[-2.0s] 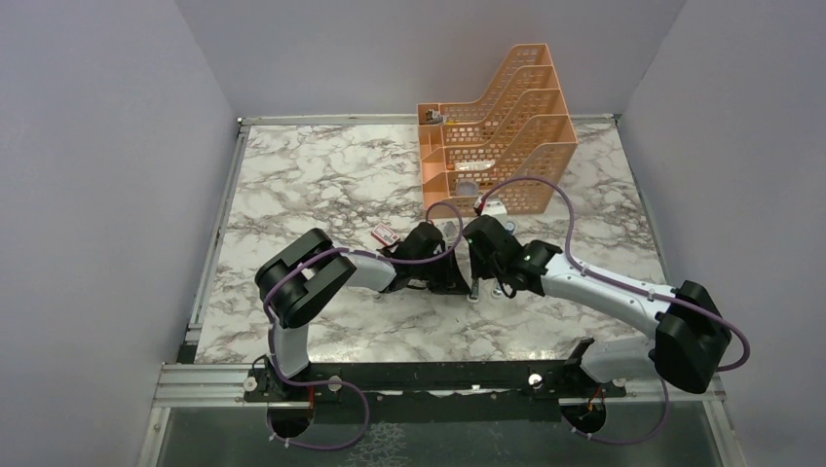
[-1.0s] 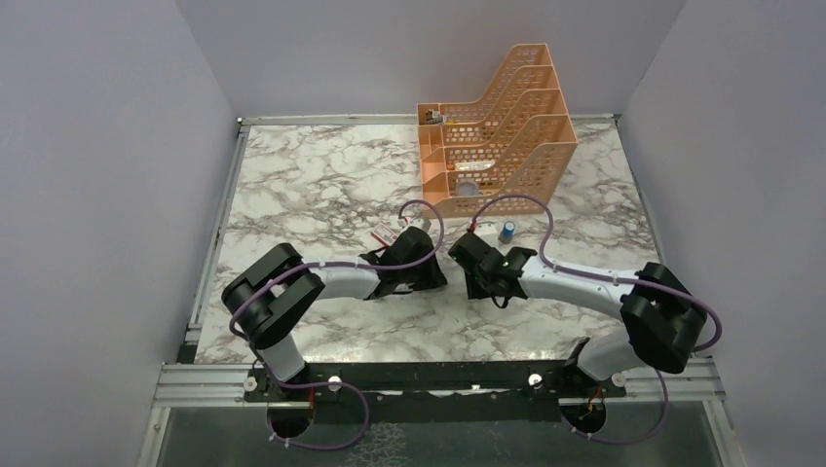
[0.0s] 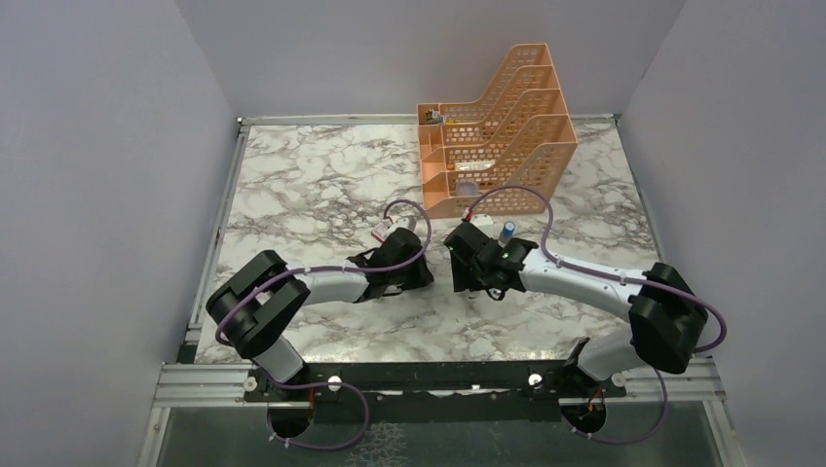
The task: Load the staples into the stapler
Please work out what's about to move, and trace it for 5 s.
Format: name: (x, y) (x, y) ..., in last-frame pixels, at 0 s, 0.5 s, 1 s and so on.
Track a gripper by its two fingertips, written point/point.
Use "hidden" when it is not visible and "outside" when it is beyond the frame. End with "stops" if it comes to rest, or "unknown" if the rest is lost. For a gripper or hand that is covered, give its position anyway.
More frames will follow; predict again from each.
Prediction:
robot's left gripper: (428, 278)/(432, 277) (422, 256)/(436, 256) (452, 251)/(473, 254) (480, 247)/(494, 248) (489, 262)/(495, 263) (499, 273)/(502, 274) (496, 274)/(497, 275) (499, 278)/(500, 279) stops
robot's right gripper: (458, 282)/(481, 279) (504, 239)/(532, 244) (508, 250)/(530, 255) (509, 256)/(520, 258) (511, 248)/(524, 250) (510, 244)/(523, 247) (509, 244)/(522, 246) (507, 246)/(515, 248) (508, 248)/(516, 249) (508, 251)/(513, 252) (510, 271)/(514, 272)

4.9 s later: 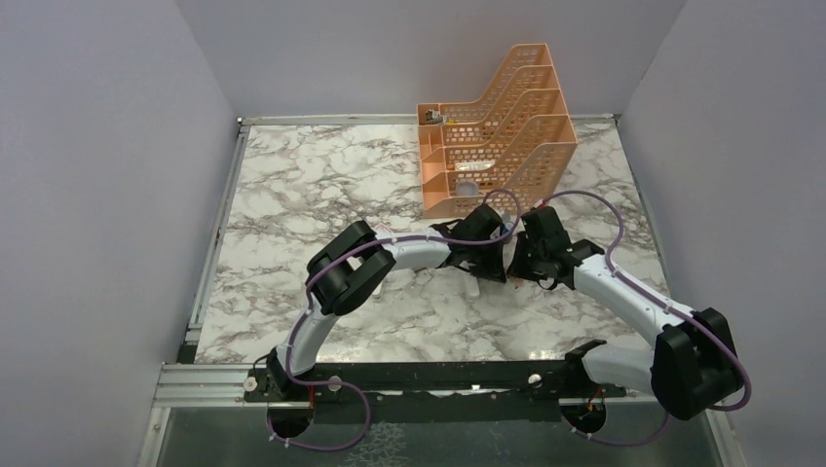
white stapler: (470, 279) (469, 279) (469, 279) (469, 279) (466, 280) (465, 282) (464, 282) (462, 281) (454, 281) stops
robot's left gripper: (502, 279)/(502, 279) (501, 277)/(501, 277) (499, 274)/(499, 274) (499, 274)/(499, 274) (496, 272)/(497, 272) (493, 269)/(494, 269) (491, 265)/(493, 265) (490, 265)/(492, 265) (493, 259)/(496, 260) (484, 263)/(489, 264) (482, 265)/(487, 266)
robot's right gripper: (510, 271)/(514, 272) (514, 269)/(523, 271) (516, 274)/(521, 276) (513, 276)/(516, 277) (515, 267)/(529, 274) (512, 278)/(525, 282) (514, 283)/(518, 284) (513, 289)/(516, 290) (514, 264)/(523, 267) (517, 270)/(525, 272) (517, 278)/(523, 279)

